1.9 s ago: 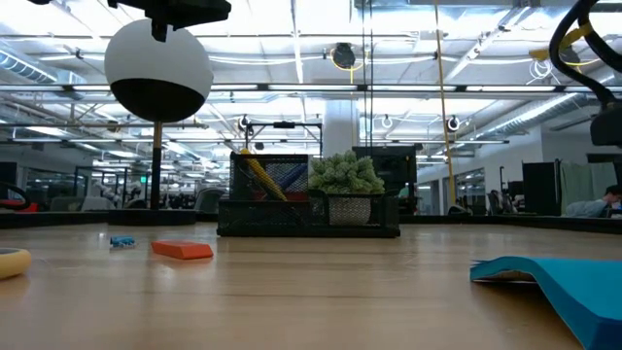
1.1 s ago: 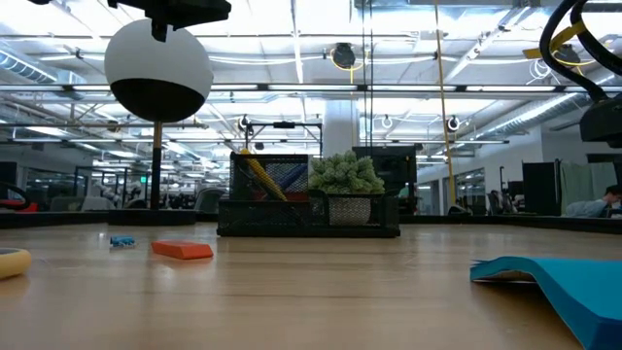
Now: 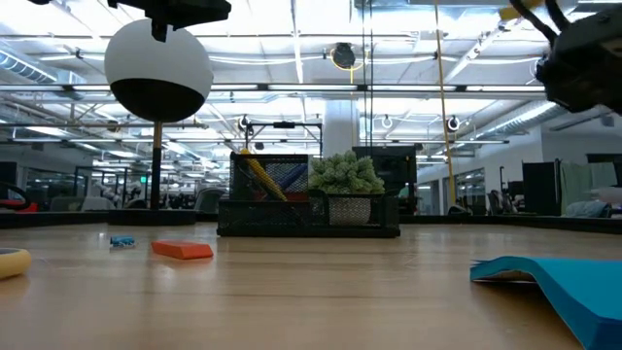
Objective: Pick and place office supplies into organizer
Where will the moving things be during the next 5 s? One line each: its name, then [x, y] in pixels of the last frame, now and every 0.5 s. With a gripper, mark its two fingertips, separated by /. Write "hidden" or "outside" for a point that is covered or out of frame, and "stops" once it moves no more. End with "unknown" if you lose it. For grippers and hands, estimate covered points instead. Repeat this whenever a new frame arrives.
light purple pen: [616, 195] [520, 121] [387, 49] [359, 34] [331, 19] [308, 7] [303, 5] [291, 5] stops
robot's left gripper: [229, 12]/[231, 6] [229, 12]/[231, 6] [229, 12]/[231, 6] [232, 7]/outside [241, 26]/[242, 8] [269, 30]/outside [290, 21]/outside [295, 23]/outside [294, 30]/[294, 5] [295, 24]/[295, 14] [295, 24]/[295, 21]
robot's right gripper: outside [460, 116]/[462, 120] [372, 43]/[373, 45] outside outside outside outside outside outside outside outside

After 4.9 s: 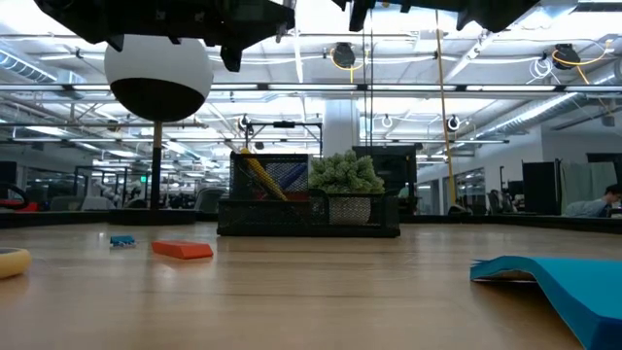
robot's left gripper: [295, 21]/[295, 18] [295, 24]/[295, 21] [294, 26]/[294, 22] [295, 26]/[295, 22] [292, 12]/[292, 6] outside outside [291, 1]/outside [292, 2]/outside outside outside
robot's right gripper: outside outside [305, 14]/[311, 18] [324, 33]/[325, 28] [337, 19]/[335, 3] [325, 24]/[322, 4] [314, 17]/outside [303, 16]/outside [296, 20]/[295, 0] [295, 17]/outside [306, 22]/[305, 4]

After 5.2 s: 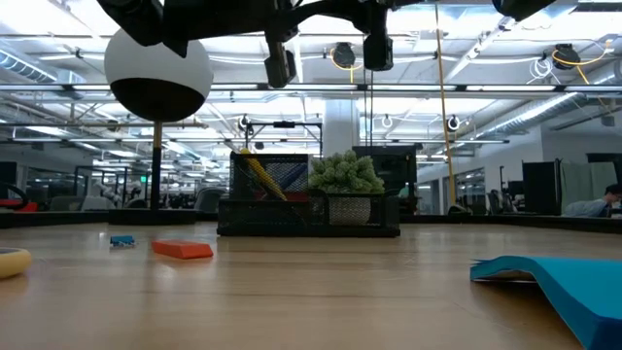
light purple pen: hidden hidden hidden hidden hidden hidden [348, 27] [333, 42] [319, 75] [306, 107] [295, 137]
robot's left gripper: outside outside outside [342, 6]/outside [337, 32]/outside [308, 14]/outside outside outside stops
robot's right gripper: [307, 18]/outside [318, 17]/outside [322, 20]/[321, 16] [323, 19]/[323, 16] [330, 15]/[330, 12] [327, 10]/[328, 8] [321, 30]/[323, 29] [310, 36]/[311, 37] [298, 71]/[298, 72] [277, 113]/[278, 114] [276, 127]/[277, 127]

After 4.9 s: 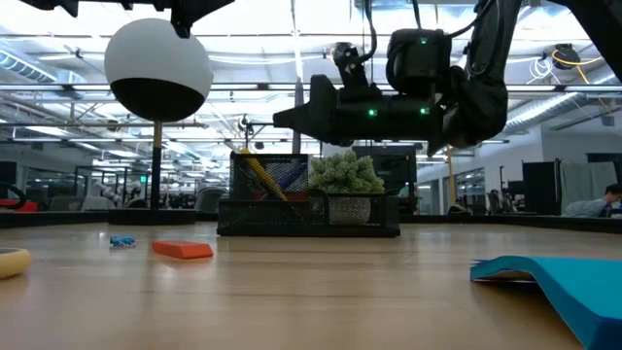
light purple pen: [297, 127] [284, 176] [275, 179] stops
robot's left gripper: outside outside outside outside outside outside [245, 14]/outside outside outside [295, 48]/[259, 29] [382, 58]/[349, 40]
robot's right gripper: [276, 125]/[277, 126] [274, 126]/[280, 130] [275, 101]/[281, 105] [276, 48]/[282, 53] outside/[297, 2] outside outside outside [440, 4]/[425, 8] [512, 94]/[482, 87] outside/[590, 114]

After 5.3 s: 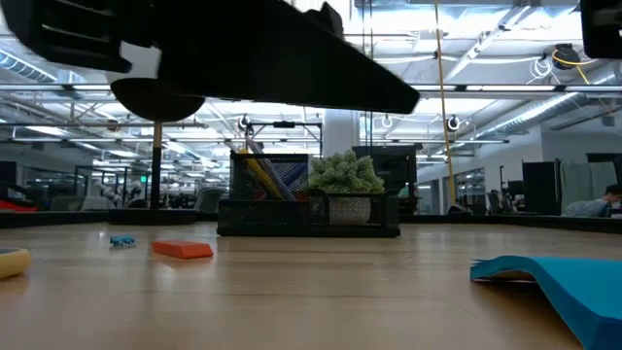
blue sticky note pad: [578, 290] [576, 290] [575, 292] [574, 294] [566, 296] [555, 297] [549, 297] [542, 295] [518, 288] [494, 280] [489, 279]
robot's left gripper: [419, 100]/[401, 93] [453, 86]/[451, 71] [448, 120]/[439, 107] [432, 150]/[415, 139] [445, 263]/[435, 284] [510, 245]/[523, 258] [494, 266]/[500, 289] [497, 261]/[505, 282] [510, 245]/[524, 259] [523, 212]/[548, 206] [509, 174]/[531, 149]
robot's right gripper: outside outside outside outside outside outside outside outside/[611, 289] [566, 297]/[531, 273] [575, 309]/[540, 284] [555, 302]/[523, 277]

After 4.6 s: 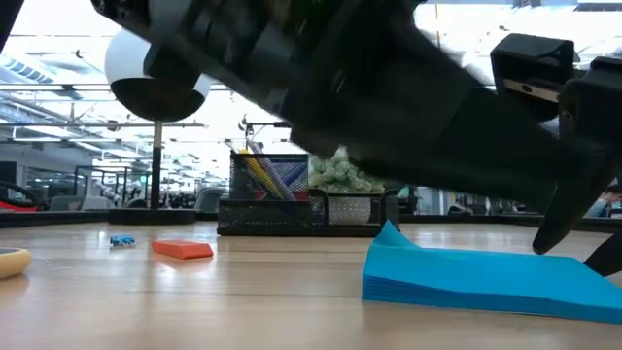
blue sticky note pad: [489, 279] [489, 279] [485, 280] [483, 288] [480, 293] [477, 290] [475, 290] [479, 290] [479, 289] [462, 286] [436, 280]
robot's left gripper: [539, 191]/[576, 171] [489, 185]/[505, 169] [424, 242]/[435, 250] [425, 248]/[434, 258] [423, 249]/[432, 260] [407, 270]/[413, 280] [406, 271]/[411, 282] [411, 267]/[417, 276] [418, 260]/[426, 266] stops
robot's right gripper: [576, 309]/[540, 284] [552, 301]/[520, 276] [545, 296]/[514, 271] [537, 280]/[505, 254] [589, 288]/[547, 256] [585, 304]/[542, 271] outside/[568, 330] outside/[590, 324] [576, 331]/[536, 300] [514, 315]/[482, 289] [504, 309]/[502, 307]

